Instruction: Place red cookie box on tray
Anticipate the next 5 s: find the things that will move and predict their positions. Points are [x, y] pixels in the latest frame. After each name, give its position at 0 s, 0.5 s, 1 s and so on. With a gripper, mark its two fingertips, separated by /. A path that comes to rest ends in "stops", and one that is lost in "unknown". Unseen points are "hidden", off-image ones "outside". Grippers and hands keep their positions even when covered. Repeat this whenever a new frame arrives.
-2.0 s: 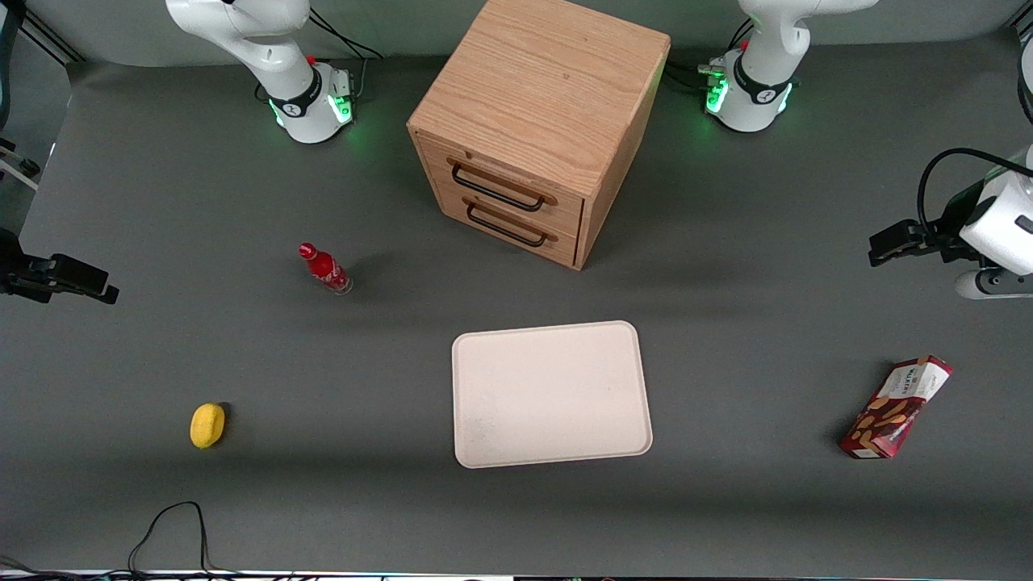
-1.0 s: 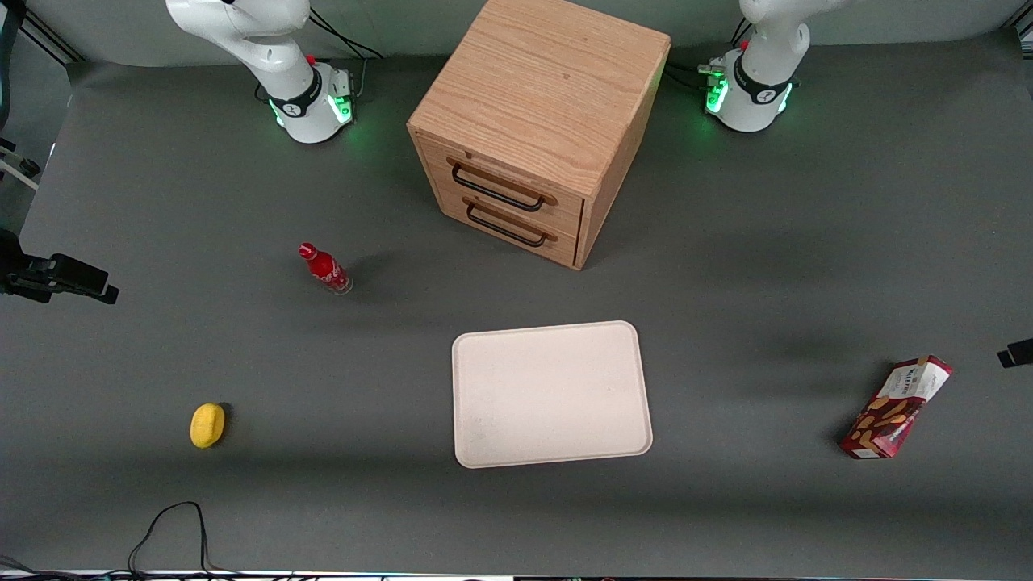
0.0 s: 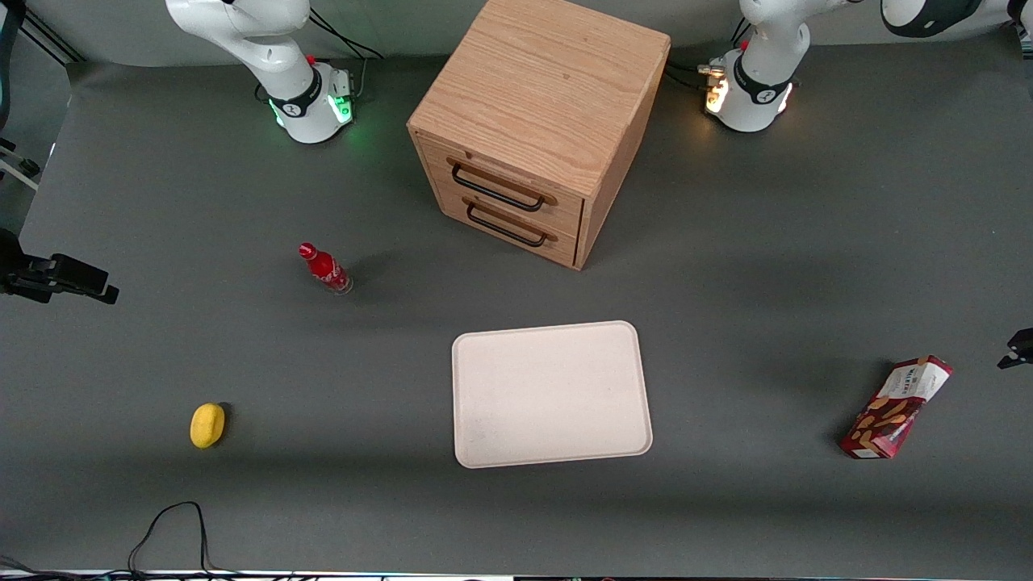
red cookie box: [896, 407] [896, 407] [896, 407] [896, 407] [896, 407] [899, 409] [934, 414] [1024, 387] [899, 352] [774, 317] [688, 303]
gripper: [1004, 365]/outside [956, 380]/[1009, 419] [917, 400]/[964, 435] [904, 396]/[948, 429] [892, 392]/[928, 420] [905, 406]/[908, 408] [946, 411]/[947, 412] outside outside [815, 312]/[817, 312] [670, 283]/[672, 282]

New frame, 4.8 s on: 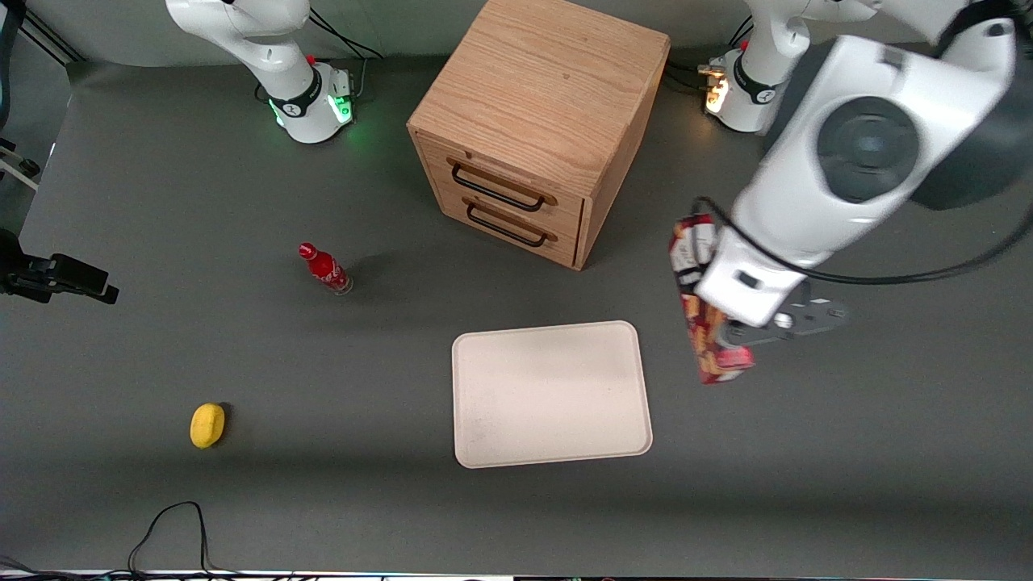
red cookie box: [710, 299] [665, 307] [639, 342] [628, 367] [628, 375] stops
gripper: [709, 291]/[711, 291] [663, 299]/[665, 299] [635, 338]/[636, 338] [624, 361]/[625, 360] [624, 370]/[625, 370] [629, 377]/[644, 373] [626, 360]/[675, 345] [699, 305]/[758, 283] [791, 292]/[855, 280] [866, 279]/[933, 277] [880, 277]/[949, 276]

